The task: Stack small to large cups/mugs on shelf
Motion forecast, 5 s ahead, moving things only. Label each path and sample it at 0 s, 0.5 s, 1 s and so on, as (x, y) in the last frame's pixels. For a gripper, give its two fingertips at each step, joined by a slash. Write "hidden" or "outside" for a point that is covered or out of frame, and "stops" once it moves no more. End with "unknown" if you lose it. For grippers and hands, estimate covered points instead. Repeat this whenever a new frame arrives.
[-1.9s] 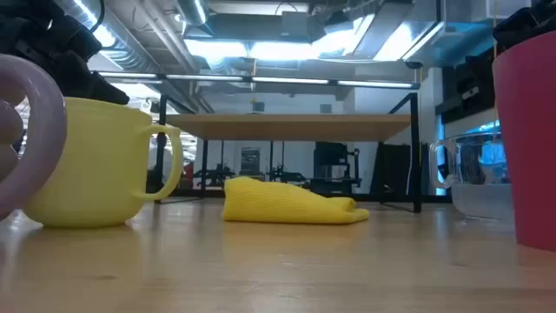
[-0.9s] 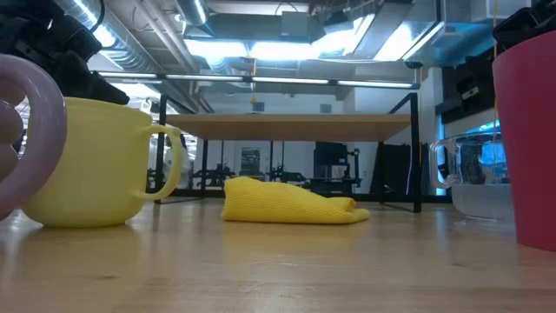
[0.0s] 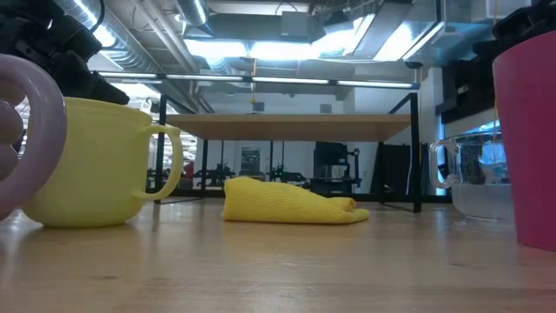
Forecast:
clear glass mug: (488, 176) (488, 176) (488, 176) (488, 176) (488, 176) (488, 176) (492, 176) (495, 176) (499, 176) (427, 82) (379, 38)
robot's right gripper: (471, 54)/(447, 69) (454, 0)/(440, 21) outside (386, 0)/(390, 16) outside (480, 25)/(482, 47) (503, 85)/(509, 104) (500, 159)/(507, 172) (489, 178)/(491, 181) (439, 76)/(439, 77) (363, 39)/(363, 40)

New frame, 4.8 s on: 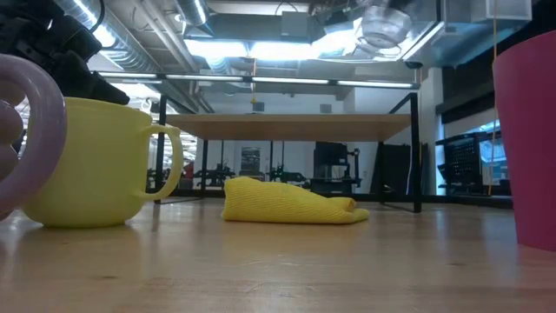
clear glass mug: (384, 25) (372, 56) (360, 87) (361, 96) (361, 96) (361, 96) (361, 96) (364, 96) stops
robot's right gripper: (383, 23)/(383, 23) (353, 76)/(353, 76) (352, 92)/(352, 93) (354, 99)/(354, 99) (356, 94)/(354, 96) (328, 59)/(329, 62) (321, 87)/(321, 87) (341, 93)/(341, 93) stops

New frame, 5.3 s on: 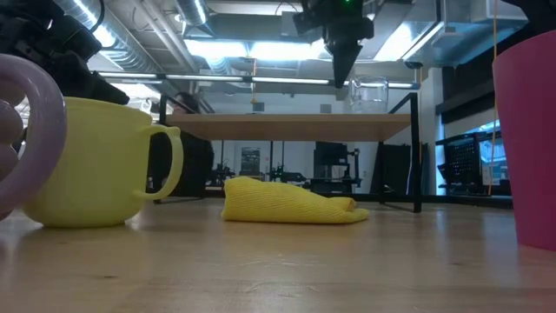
robot's right gripper: (339, 90)/(339, 90) (344, 98)/(345, 98) (344, 96)/(344, 96) (327, 68)/(330, 68) (354, 74)/(367, 80) (403, 79)/(412, 84) (388, 78)/(396, 84) (359, 81)/(366, 89) (366, 96)/(370, 101) (358, 81)/(358, 87) (352, 69)/(351, 76)

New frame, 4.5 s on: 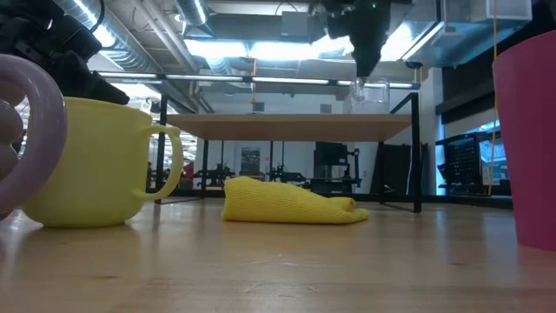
robot's right gripper: (358, 81)/(358, 87) (352, 69)/(351, 76) (331, 76)/(332, 77) (333, 100)/(333, 100) (342, 91)/(342, 91) (345, 96)/(345, 96) (346, 99)/(346, 99) (345, 98)/(345, 97) (346, 98)/(347, 98) (300, 87)/(305, 90) (262, 13)/(269, 21)

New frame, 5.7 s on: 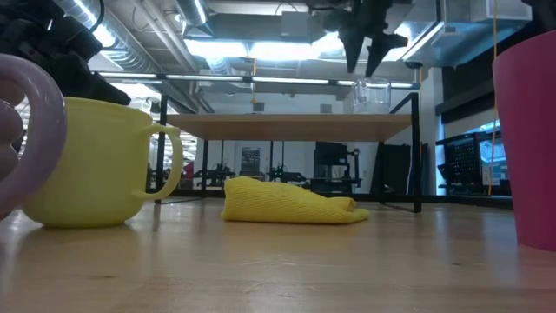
robot's right gripper: (350, 75)/(366, 79) (362, 71)/(374, 77) (378, 83)/(389, 90) (387, 90)/(398, 97) (383, 94)/(385, 96) (376, 95)/(377, 96) (371, 88)/(373, 90) (323, 2)/(324, 12) outside outside/(476, 12) outside/(431, 29)

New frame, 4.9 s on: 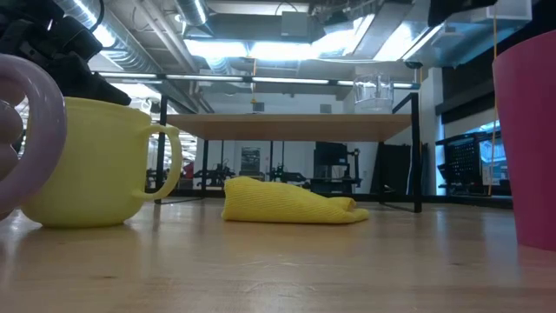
tall pink cup: (544, 141) (544, 141) (544, 141) (544, 141) (544, 141) (544, 141) (544, 141) (542, 133) (400, 74) (284, 50) (248, 57)
robot's left gripper: (127, 101)/(124, 99) (127, 101)/(124, 99) (127, 101)/(124, 99) (127, 101)/(124, 99) (127, 101)/(124, 99) (128, 100)/(125, 98) (132, 89)/(129, 87) (136, 76)/(133, 73) (143, 25)/(140, 20) (143, 18)/(141, 12) outside
robot's right gripper: outside/(439, 28) (401, 8)/(406, 43) (451, 36)/(447, 62) (537, 32)/(521, 55) (531, 32)/(517, 56) (537, 47)/(521, 71) outside/(543, 111) (552, 106)/(550, 109) (399, 56)/(399, 57) (290, 62)/(291, 63) (268, 52)/(268, 52)

